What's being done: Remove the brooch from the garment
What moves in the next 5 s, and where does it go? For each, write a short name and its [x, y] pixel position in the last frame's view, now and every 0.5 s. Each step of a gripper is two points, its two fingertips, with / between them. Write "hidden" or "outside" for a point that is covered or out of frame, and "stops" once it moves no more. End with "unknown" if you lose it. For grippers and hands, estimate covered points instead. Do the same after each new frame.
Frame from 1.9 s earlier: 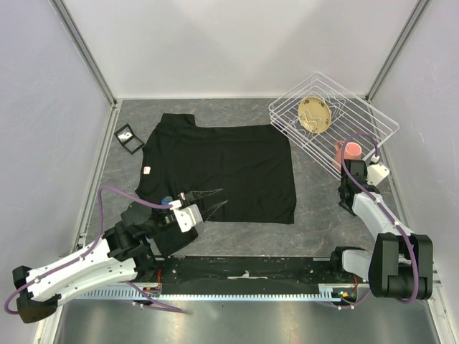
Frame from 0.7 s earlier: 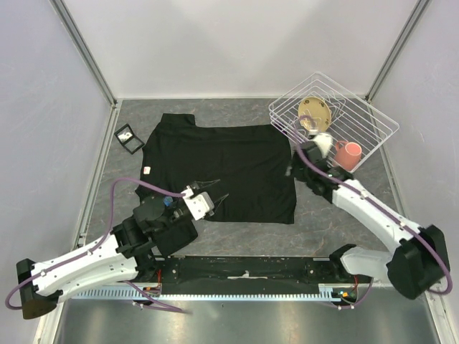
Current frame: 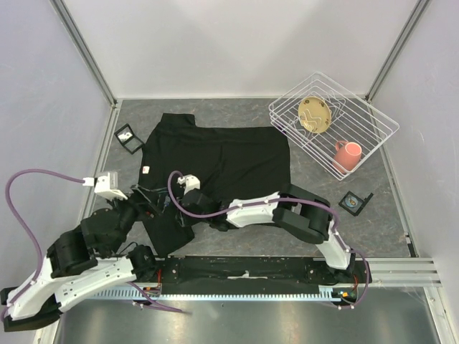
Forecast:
robot's left gripper: [149, 192]/[168, 189] [152, 196]/[176, 193] [154, 198]/[180, 193] [159, 198]/[177, 185] [165, 206]/[175, 195] [162, 213]/[175, 199] [162, 208]/[172, 197] [161, 208]/[172, 197] [162, 209]/[172, 200] [163, 212]/[176, 201] [165, 212]/[174, 204]
robot's right gripper: [177, 216]/[181, 214] [180, 215]/[184, 214] [186, 224]/[191, 223] [209, 201]/[217, 200] [252, 210]/[260, 210] [228, 198]/[237, 196] [213, 207]/[222, 204] [212, 209]/[221, 206] [211, 209]/[220, 207] [209, 212]/[218, 209] [203, 211]/[211, 208]

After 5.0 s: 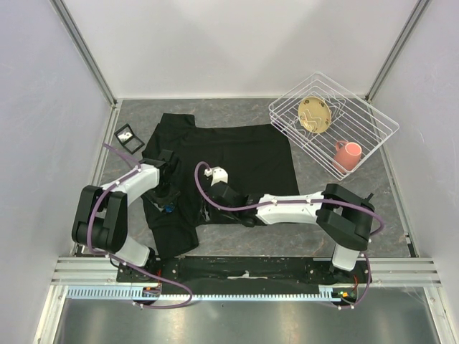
robot's left gripper: [166, 212]/[174, 204] [165, 211]/[171, 205] [162, 211]/[168, 204] [153, 219]/[154, 217] [153, 219]/[154, 218] [155, 219]/[155, 217] [155, 219]/[156, 217] [154, 214]/[156, 210] [157, 214]/[160, 209] [159, 217]/[161, 215] [158, 219]/[159, 218]
robot's right gripper: [201, 211]/[209, 209] [187, 214]/[195, 211] [178, 212]/[187, 207] [167, 206]/[178, 195] [167, 213]/[176, 198] [163, 213]/[171, 201] [164, 210]/[170, 202] [167, 207]/[175, 201] [166, 206]/[176, 199] [162, 204]/[169, 197] [160, 209]/[168, 201]

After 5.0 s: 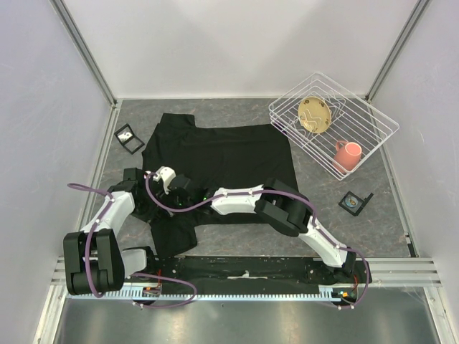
robot's left gripper: [158, 219]/[159, 218] [158, 220]/[159, 218] [158, 220]/[159, 219] [155, 212]/[156, 210] [155, 217]/[155, 215] [155, 217]/[156, 216] [155, 217]/[156, 215] [155, 217]/[156, 215] [157, 217]/[158, 214] [158, 208]/[160, 203] [165, 206]/[167, 202]
robot's right gripper: [160, 209]/[167, 201] [161, 211]/[170, 200] [162, 213]/[171, 202] [163, 212]/[169, 204] [160, 211]/[167, 202] [157, 213]/[164, 203] [158, 212]/[166, 202] [159, 207]/[164, 203] [166, 203]/[171, 200] [170, 199]/[175, 197] [174, 193]/[178, 192]

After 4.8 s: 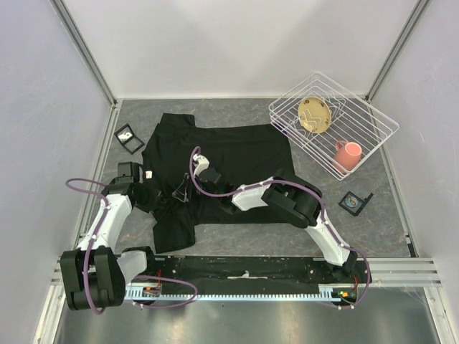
robot's left gripper: [163, 206]/[165, 202] [167, 201]/[170, 197] [172, 201]/[175, 196] [178, 200]/[180, 196] [186, 201]/[188, 197] [186, 203]/[189, 199] [181, 206]/[183, 203] [182, 202]/[184, 199] [182, 202]/[184, 199] [181, 201]/[184, 197] [177, 204]/[179, 201]
robot's right gripper: [173, 194]/[177, 193] [176, 193]/[180, 193] [178, 195]/[182, 195] [182, 199]/[186, 198] [185, 202]/[193, 201] [191, 201]/[197, 200] [195, 199]/[200, 199] [191, 202]/[200, 198] [184, 199]/[191, 194] [186, 199]/[192, 196] [187, 197]/[188, 196]

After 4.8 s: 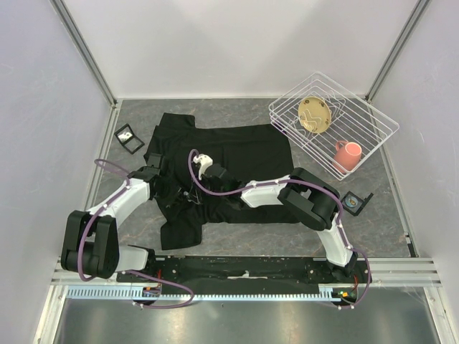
round blue brooch: [186, 195] [184, 198] [182, 201] [182, 201] [181, 201] [181, 202] stops
robot's left gripper: [179, 202]/[181, 200] [177, 207]/[179, 205] [176, 213]/[178, 209] [176, 203]/[178, 200] [179, 202]/[180, 201] [179, 201]/[179, 200] [180, 205]/[181, 201] [182, 206]/[182, 204] [170, 199]/[175, 189] [174, 203]/[180, 192] [175, 205]/[181, 192]
robot's right gripper: [188, 197]/[190, 196] [186, 200]/[187, 200] [185, 201]/[185, 201] [183, 201]/[184, 201] stops

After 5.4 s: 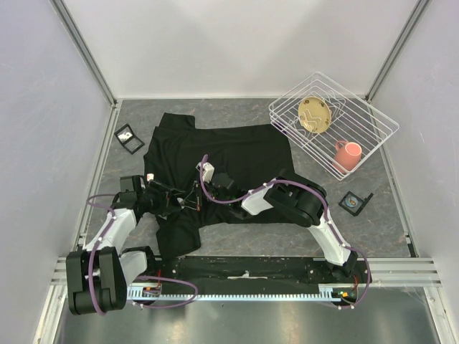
robot's left gripper: [181, 208]/[184, 192] [173, 201]/[176, 184] [175, 202]/[178, 185] [175, 201]/[178, 184] [176, 201]/[179, 183] [179, 202]/[182, 184] [178, 204]/[181, 186] [178, 205]/[181, 188] stops

